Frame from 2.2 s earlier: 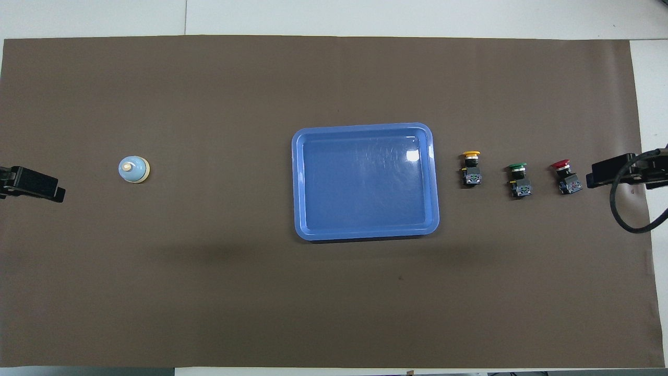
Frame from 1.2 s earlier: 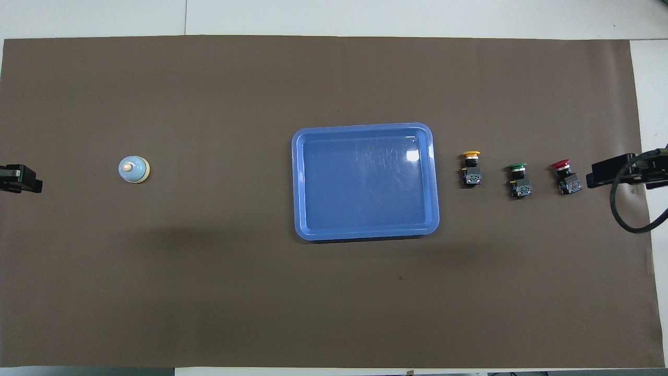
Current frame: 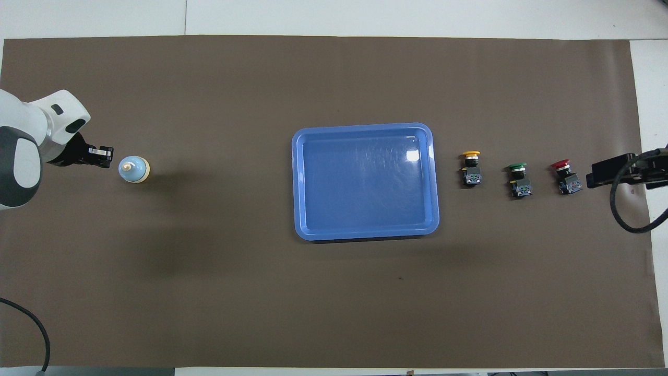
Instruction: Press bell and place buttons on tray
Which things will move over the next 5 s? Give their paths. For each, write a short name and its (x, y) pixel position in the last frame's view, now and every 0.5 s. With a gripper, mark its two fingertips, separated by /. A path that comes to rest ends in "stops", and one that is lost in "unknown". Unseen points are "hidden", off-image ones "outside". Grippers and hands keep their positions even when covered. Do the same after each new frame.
red push button: (567, 178) (567, 178) (567, 178) (567, 178) (567, 178) (567, 177) (523, 158) (437, 156) (400, 168) (397, 177) (398, 179)
robot's left gripper: (101, 163)/(101, 163) (112, 161)/(112, 161) (119, 164)/(119, 164) (118, 166)/(118, 166) (60, 157)/(57, 157) (27, 180)/outside (32, 183)/outside (35, 184)/outside stops
robot's right gripper: (648, 182)/(592, 181) (644, 185)/(589, 185) (623, 163)/(579, 170) (596, 172)/(558, 181) (600, 182)/(565, 191) (581, 187)/(565, 191) (556, 171)/(539, 176) (427, 178)/(410, 177) (411, 184)/(395, 181) (406, 194)/(390, 191) (421, 186)/(384, 181)

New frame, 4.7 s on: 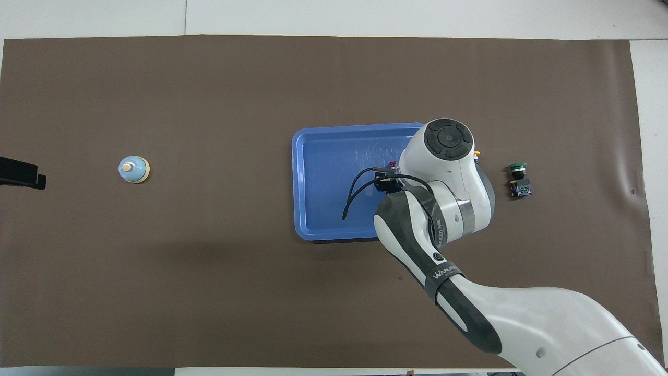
yellow push button: (472, 168) hidden (472, 168) (472, 168) (471, 168) (462, 162) (416, 157) hidden hidden hidden (368, 179)
robot's right gripper: (407, 195)/(389, 192) (442, 175)/(403, 173) (503, 168)/(467, 168) (492, 173)/(462, 173) (484, 178)/(465, 178) (473, 173)/(457, 173) (402, 174)/(385, 174) (380, 181)/(364, 181) (377, 189)/(362, 188) (390, 186)/(359, 183) (480, 160)/(448, 164)

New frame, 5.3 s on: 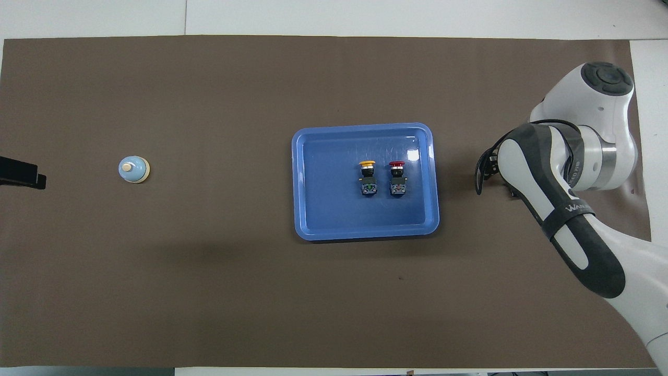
green push button: (520, 181) hidden hidden hidden hidden hidden (323, 170) (325, 173) stops
robot's right gripper: (516, 172)/(487, 176) (525, 179)/(494, 185) (537, 178)/(505, 184) (525, 184)/(510, 187) (502, 173)/(486, 176) (379, 171)/(362, 170) (329, 174)/(312, 171) (336, 178)/(321, 175) (338, 181)/(317, 177) (349, 177)/(319, 171) (456, 164)/(413, 162)

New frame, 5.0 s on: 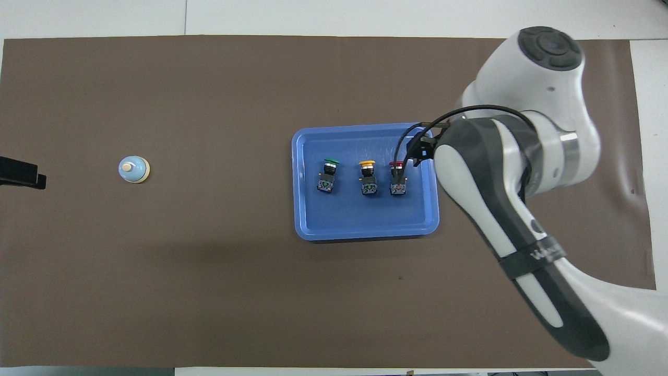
robot's left gripper: (38, 184)/outside (38, 184)/outside (38, 184)/outside (38, 184)/outside (31, 186)/outside (48, 171)/(47, 171) (85, 161)/(84, 161) (99, 162)/(98, 162) (113, 161)/(113, 161) (117, 163)/(116, 163) (118, 163)/(118, 163)
robot's right gripper: (460, 164)/(418, 162) (546, 183)/(497, 184) (584, 200)/(534, 198) (589, 191)/(539, 190) (608, 171)/(554, 170) (615, 167)/(561, 171) (627, 174)/(572, 177) (632, 179)/(577, 180) (632, 175)/(577, 177) (638, 165)/(582, 166) (639, 161)/(583, 162)

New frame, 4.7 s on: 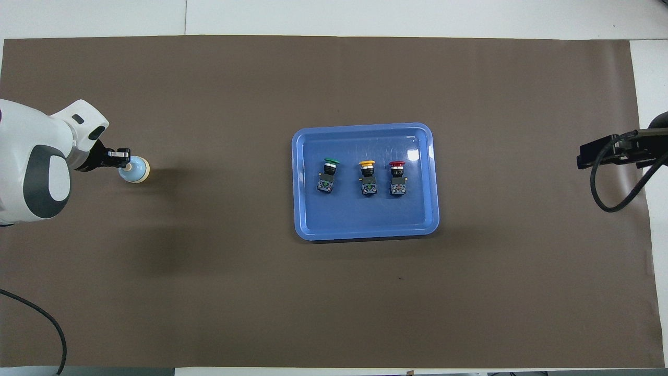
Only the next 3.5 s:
robot's left gripper: (118, 163)/(117, 163) (118, 163)/(118, 163) (101, 164)/(101, 164) (40, 181)/(39, 181) (48, 190)/(10, 193) (46, 193)/outside (50, 206)/outside (52, 207)/outside

